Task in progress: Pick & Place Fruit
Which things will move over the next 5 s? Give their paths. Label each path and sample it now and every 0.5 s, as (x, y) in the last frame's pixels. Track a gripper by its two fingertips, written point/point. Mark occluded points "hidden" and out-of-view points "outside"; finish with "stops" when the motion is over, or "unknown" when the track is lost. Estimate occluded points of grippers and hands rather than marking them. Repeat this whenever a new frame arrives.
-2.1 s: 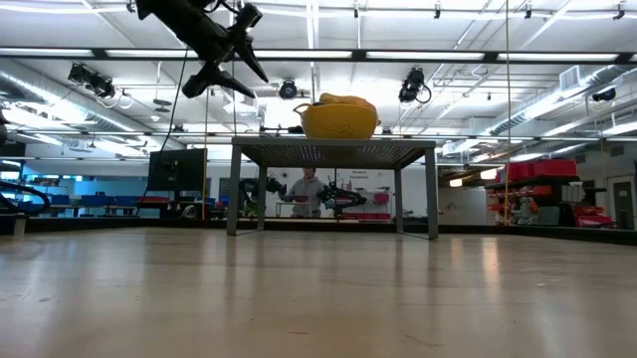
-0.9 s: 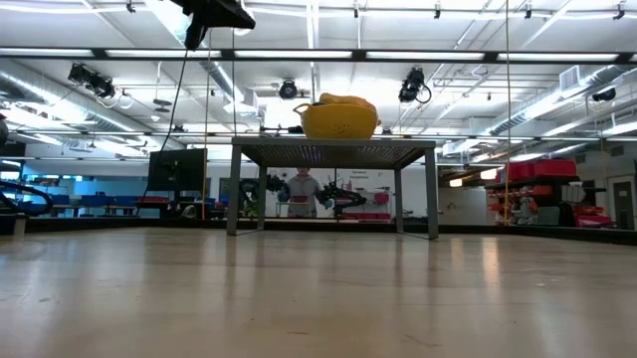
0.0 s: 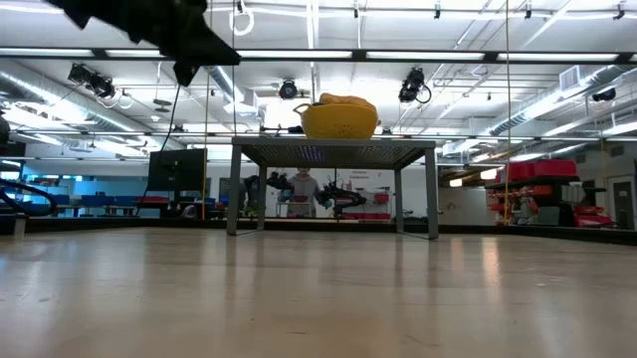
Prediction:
robot's left gripper: (242, 58)/(242, 58) (205, 67)/(205, 66) stops

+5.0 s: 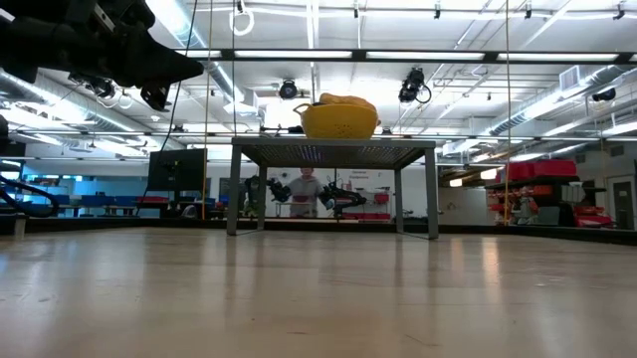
robot's left gripper: (202, 68)/(202, 67) (194, 60)/(194, 60) (169, 66)/(169, 66) (158, 64)/(158, 64) (154, 70)/(154, 70) (146, 71)/(144, 70) stops

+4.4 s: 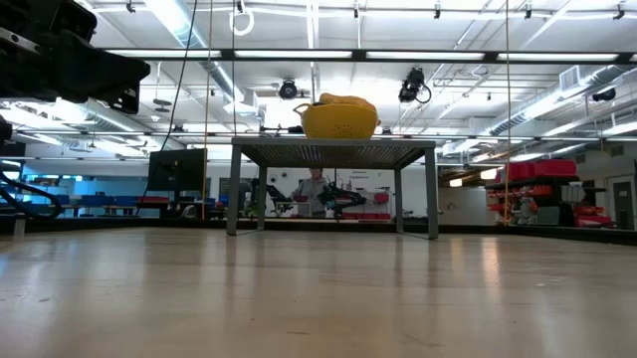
robot's right gripper: outside outside outside outside (520, 32)/(520, 32) (502, 88)/(502, 88) stops

